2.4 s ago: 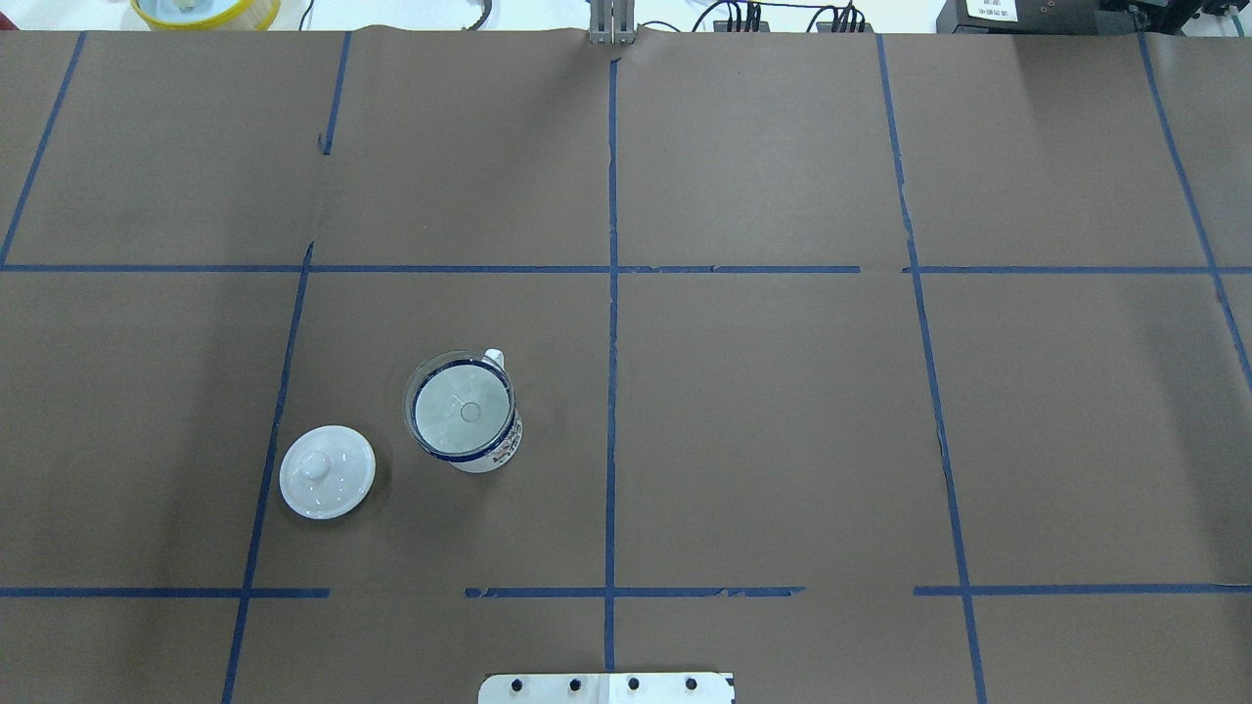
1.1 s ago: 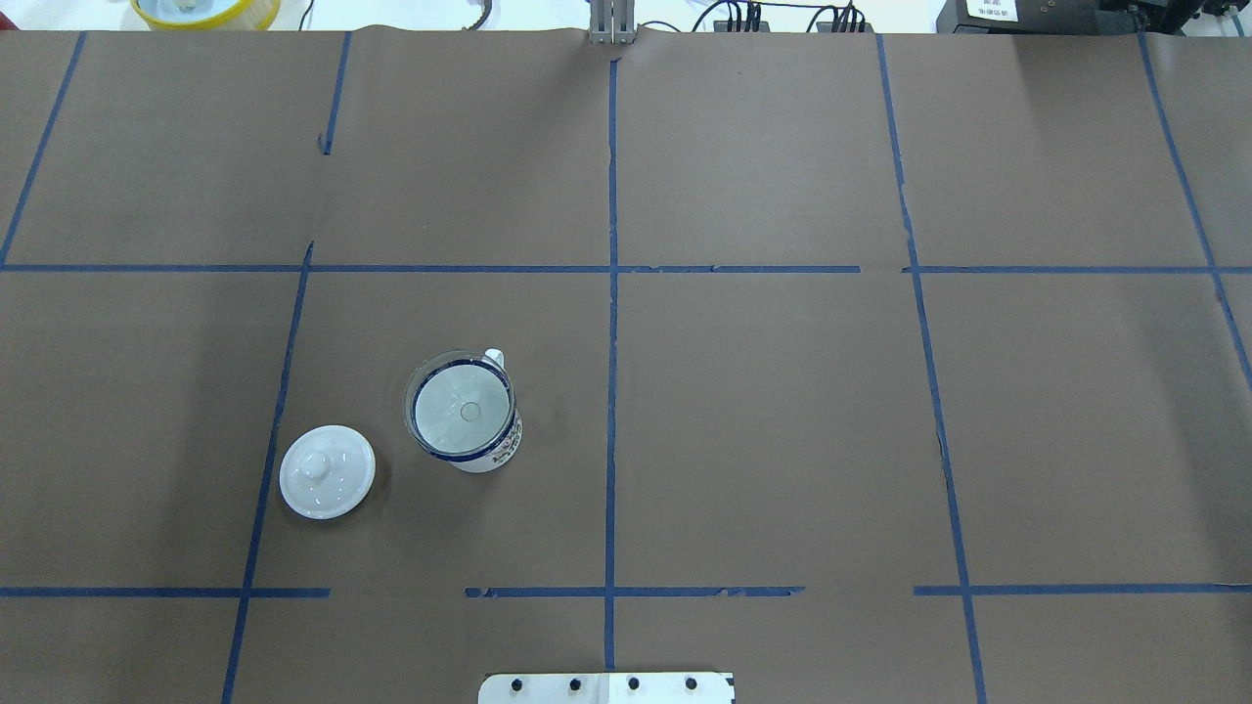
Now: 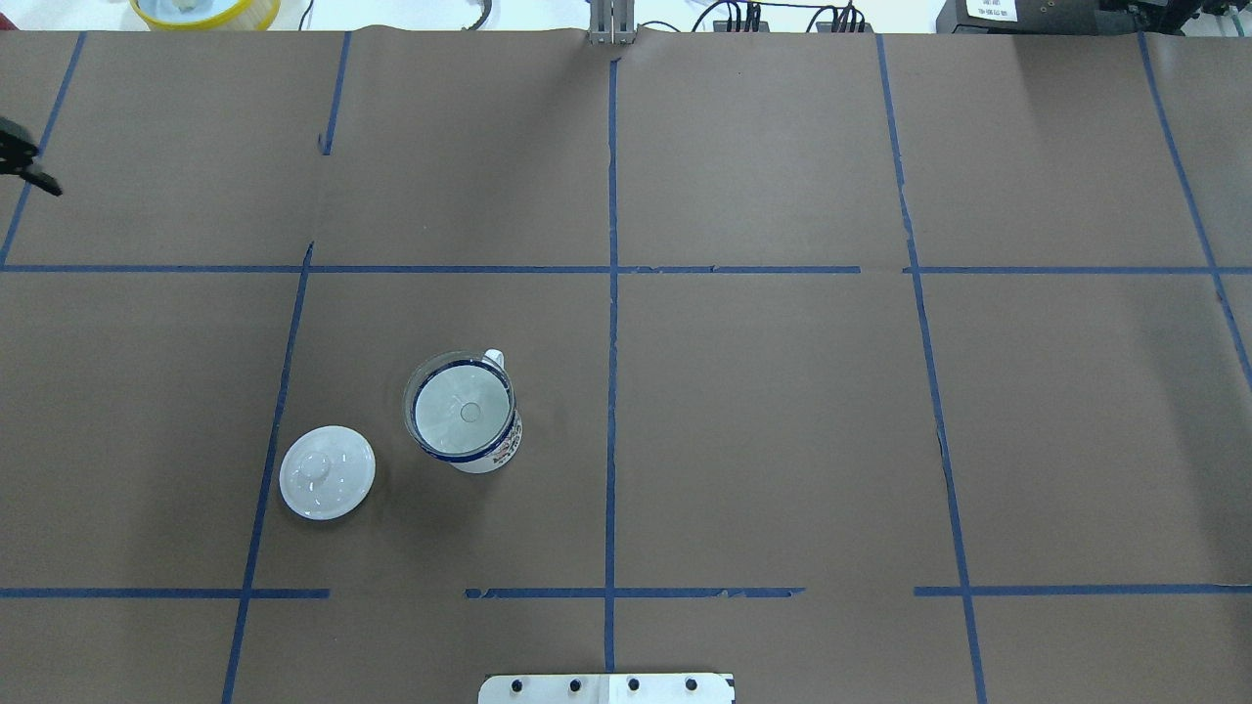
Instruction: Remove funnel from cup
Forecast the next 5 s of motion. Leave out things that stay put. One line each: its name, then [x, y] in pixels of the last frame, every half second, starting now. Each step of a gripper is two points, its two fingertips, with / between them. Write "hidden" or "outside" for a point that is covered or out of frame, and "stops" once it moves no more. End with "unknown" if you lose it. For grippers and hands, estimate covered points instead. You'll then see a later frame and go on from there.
clear glass funnel: [460, 407] [460, 407] [460, 407] [460, 407] [460, 407] [460, 407] [460, 407] [451, 397] [410, 320] [423, 200] [417, 162]
robot's left gripper: outside/[53, 191] [265, 251]/[318, 178] [415, 324]/[455, 250] [457, 366]/[492, 295] [462, 392]/[494, 328] [462, 391]/[486, 344] [471, 383]/[485, 356] [482, 365]/[483, 363] [442, 265]/[444, 262] [452, 129]/[453, 127] [424, 104]/[424, 102]

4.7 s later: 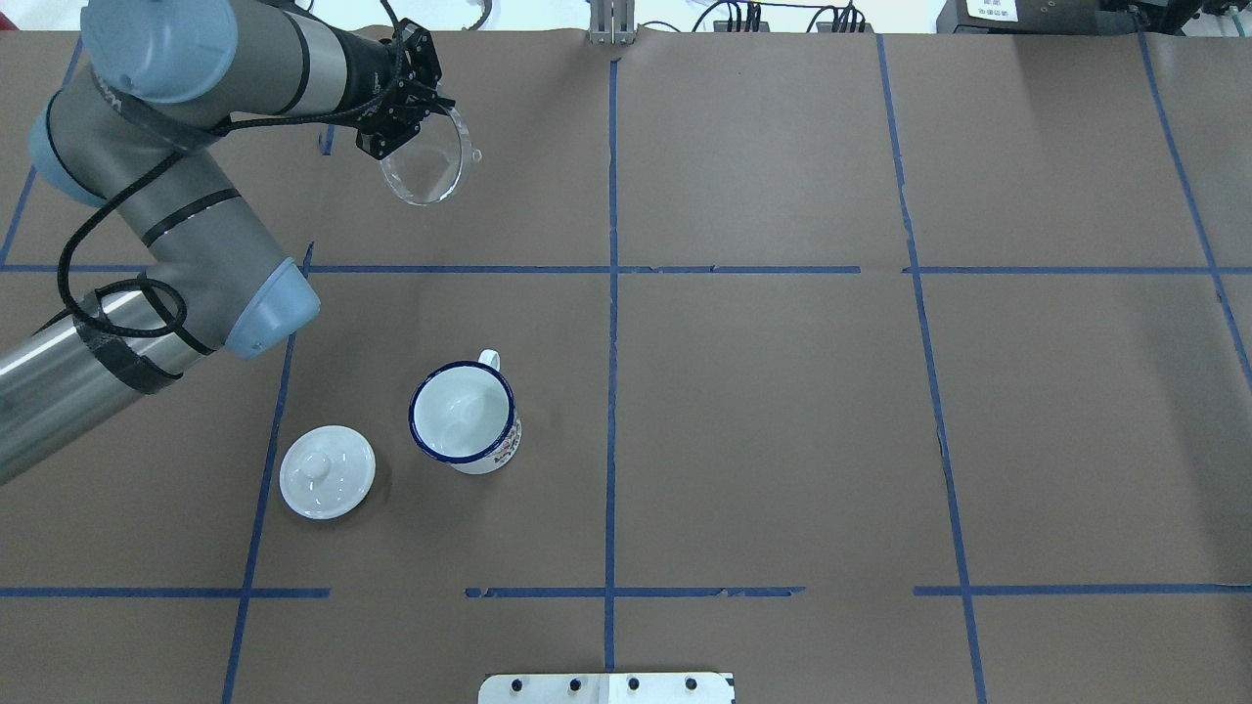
clear glass funnel: [428, 156] [411, 165] [413, 184] [420, 194] [427, 198] [434, 207] [441, 239] stops
robot's left gripper: [446, 109]/[447, 106] [415, 119]/[416, 117] [414, 146]/[415, 143] [421, 153]/[422, 151] [428, 155]/[429, 153] [435, 163]/[440, 144] [404, 227]/[432, 162] [342, 276]/[381, 212] [292, 374]/[348, 318] [274, 486]/[333, 432] [279, 492]/[334, 440]

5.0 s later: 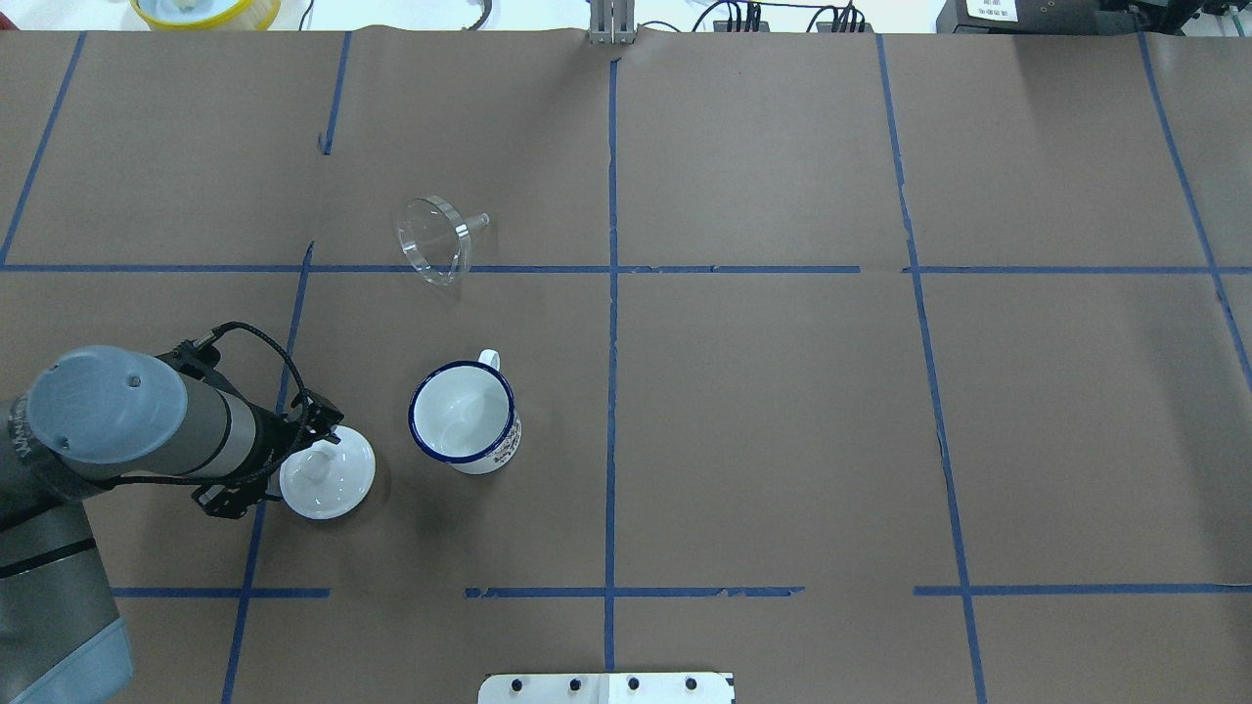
white round lid: [327, 471] [327, 471] [334, 463] [357, 424] [390, 400] [444, 408] [456, 409] stops
robot's left gripper: [278, 491]/[333, 439] [285, 495]/[334, 450] [308, 482]/[333, 459] [298, 430]/[322, 406] [382, 406]/[407, 381] [426, 412]/[451, 388] [436, 409]/[461, 386] [440, 416]/[464, 394] [444, 418]/[468, 396] [441, 420]/[470, 395] [389, 398]/[465, 350]

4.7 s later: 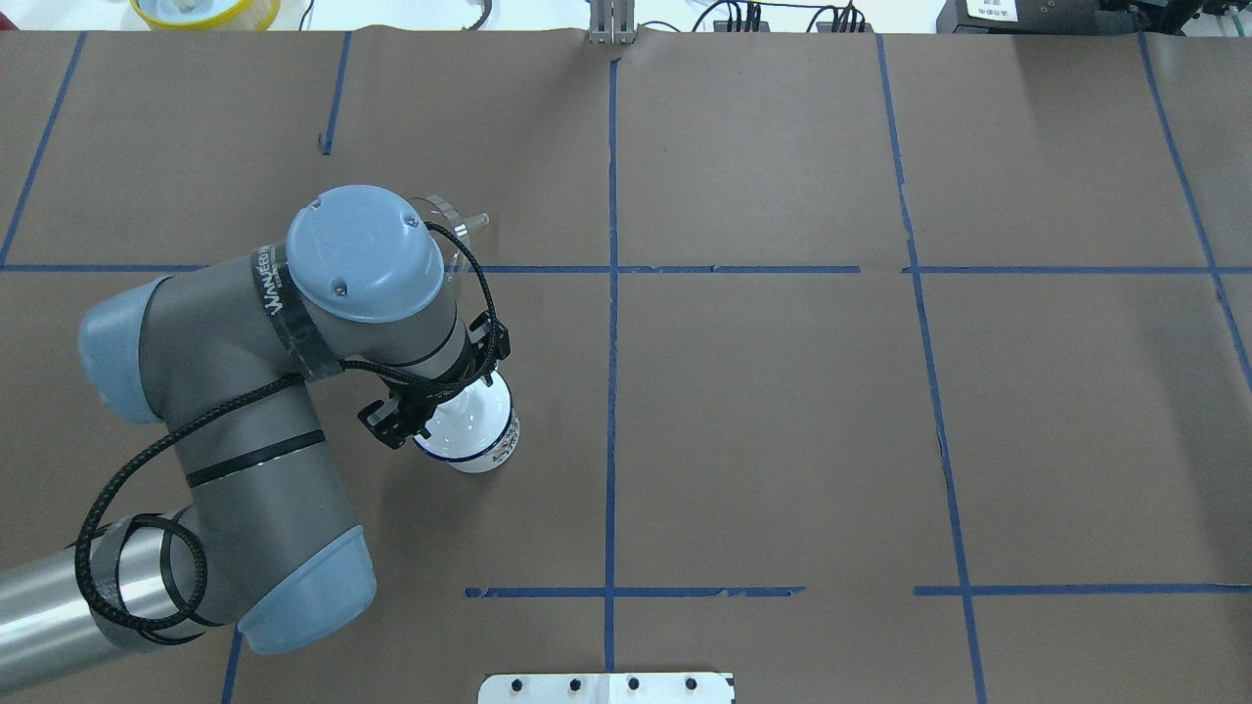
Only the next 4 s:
robot's left gripper: [430, 426]/[480, 385] [327, 348]/[410, 309] [48, 221]/[148, 204] outside outside outside outside outside outside

